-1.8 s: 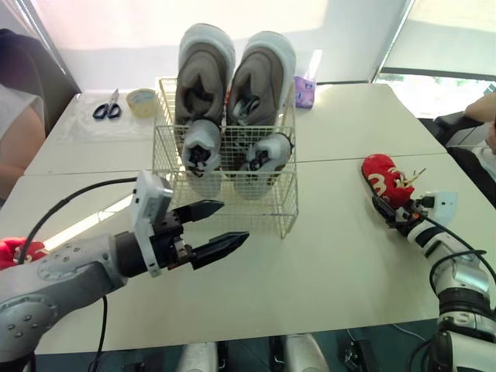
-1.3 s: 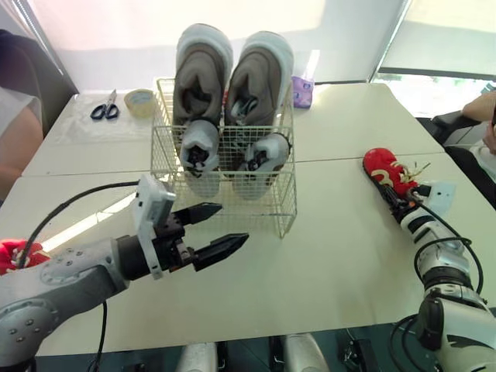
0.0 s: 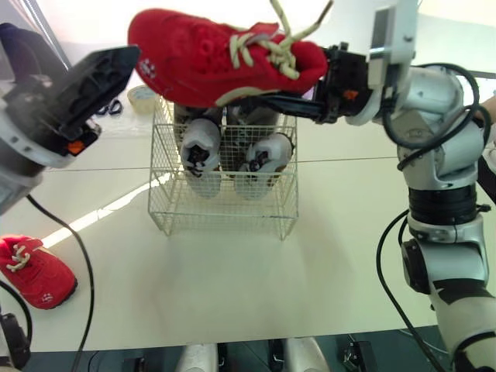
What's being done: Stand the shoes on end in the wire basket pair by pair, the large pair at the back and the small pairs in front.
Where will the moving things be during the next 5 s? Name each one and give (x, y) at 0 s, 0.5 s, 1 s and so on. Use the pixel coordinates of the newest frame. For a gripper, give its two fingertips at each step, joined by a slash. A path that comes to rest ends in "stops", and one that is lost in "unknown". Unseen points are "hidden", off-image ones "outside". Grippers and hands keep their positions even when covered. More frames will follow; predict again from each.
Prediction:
small red shoe: (225, 59) (193, 39) (161, 20) (152, 7) (217, 20) (233, 40) (293, 126) (273, 174) (266, 193) stops
left gripper: (129, 54)/(140, 49) (130, 39)/(134, 31) (131, 23)/(128, 14) (143, 17)/(137, 7) (190, 45)/(198, 39) (197, 84)/(211, 78) (198, 167)/(222, 182) (195, 193)/(218, 202) (191, 193)/(213, 202) (176, 197)/(194, 207) (123, 223)/(129, 238)
right gripper: (235, 101)/(260, 74) (253, 77)/(274, 50) (270, 54)/(288, 26) (281, 29)/(295, 6) (264, 0)/(276, 0) (268, 21)/(274, 23) (304, 113)/(306, 128) (276, 150)/(277, 177) (267, 162)/(263, 204) (281, 150)/(281, 196) (277, 161)/(289, 210)

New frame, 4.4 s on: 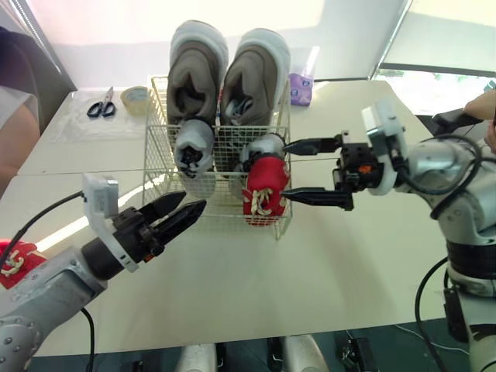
small red shoe: (33, 272) (31, 274) (30, 275) (29, 277) (65, 218) (100, 158) (136, 99) (168, 138) (176, 156) (175, 167) (174, 179)
left gripper: (187, 192)/(207, 201) (133, 218)/(142, 231) (80, 243)/(77, 262) (26, 268)/(12, 293) (56, 212)/(54, 237) (86, 155)/(96, 180) (116, 98)/(138, 124) (154, 137)/(175, 159) (163, 158)/(184, 175) (149, 194)/(171, 209) (131, 234)/(155, 248)
right gripper: (282, 148)/(280, 193) (278, 159)/(288, 207) (274, 169)/(296, 221) (270, 180)/(304, 236) (272, 172)/(300, 224) (274, 163)/(296, 212) (276, 155)/(292, 200) (295, 185)/(305, 224) (300, 181)/(306, 214) (310, 184)/(312, 214) (322, 192)/(319, 218)

